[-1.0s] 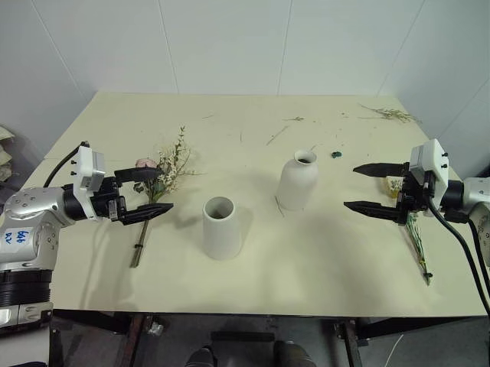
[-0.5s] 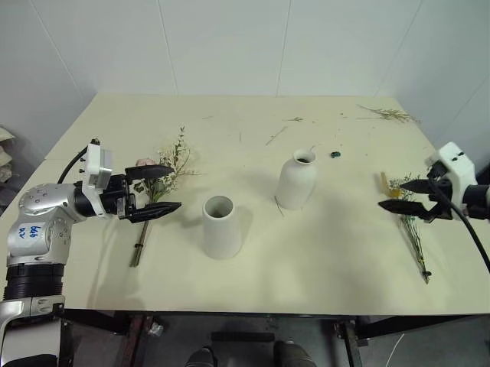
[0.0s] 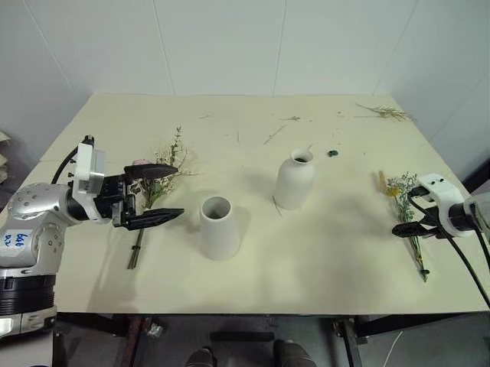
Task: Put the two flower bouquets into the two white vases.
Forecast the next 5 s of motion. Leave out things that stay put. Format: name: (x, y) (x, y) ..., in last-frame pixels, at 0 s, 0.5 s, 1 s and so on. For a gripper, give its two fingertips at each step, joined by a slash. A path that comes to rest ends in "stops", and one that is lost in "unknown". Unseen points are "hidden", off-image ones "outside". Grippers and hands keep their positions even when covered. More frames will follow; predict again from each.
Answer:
yellow flower bouquet with green sprigs: (404, 214) (404, 214) (379, 126) (367, 42) (337, 50) (333, 84) (314, 128) stops
pink and cream flower bouquet: (157, 187) (157, 187) (157, 187) (157, 187) (157, 187) (157, 187) (157, 187) (157, 187) (157, 185) (157, 180) (163, 89)
left gripper: (179, 170)/(185, 210) (173, 171)/(181, 213) (180, 153)/(190, 192) (187, 141)/(198, 174) (188, 140)/(201, 172) (183, 137)/(198, 170) (148, 174)/(165, 192) (141, 219)/(153, 223) (146, 223)/(154, 229) (142, 216)/(144, 228) (174, 148)/(178, 153)
right gripper: (414, 223)/(392, 231) (402, 225)/(393, 229) (373, 157)/(368, 159) (351, 67)/(347, 70) (315, 93)/(311, 95) (312, 115)/(303, 120) (348, 139)/(338, 156) (363, 175)/(363, 198) (350, 184)/(353, 209) (344, 186)/(347, 211) (334, 185)/(336, 221)

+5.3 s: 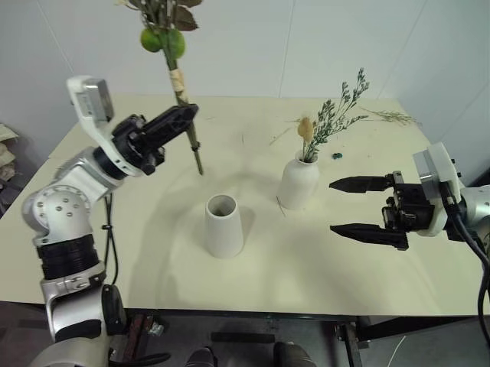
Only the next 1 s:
pink and cream flower bouquet: (167, 34) (200, 77) (211, 118)
left gripper: (194, 106)/(198, 109) (220, 150)/(224, 153) (216, 165)/(227, 179)
right gripper: (328, 185)/(330, 227) (324, 181)/(321, 221) (323, 177)/(318, 217)

